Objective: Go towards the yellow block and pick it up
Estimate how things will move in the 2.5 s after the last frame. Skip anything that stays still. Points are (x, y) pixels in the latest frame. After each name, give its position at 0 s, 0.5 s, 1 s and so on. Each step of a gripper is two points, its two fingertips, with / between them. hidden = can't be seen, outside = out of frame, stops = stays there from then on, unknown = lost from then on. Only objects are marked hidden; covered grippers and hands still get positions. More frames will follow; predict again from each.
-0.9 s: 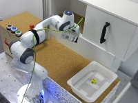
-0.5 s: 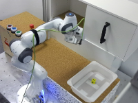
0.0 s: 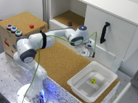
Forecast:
gripper: (90, 53)/(82, 52) (95, 63)/(87, 61) (98, 72)/(89, 69) (99, 76)/(91, 73) (99, 77)/(91, 75) (99, 79)/(91, 77)

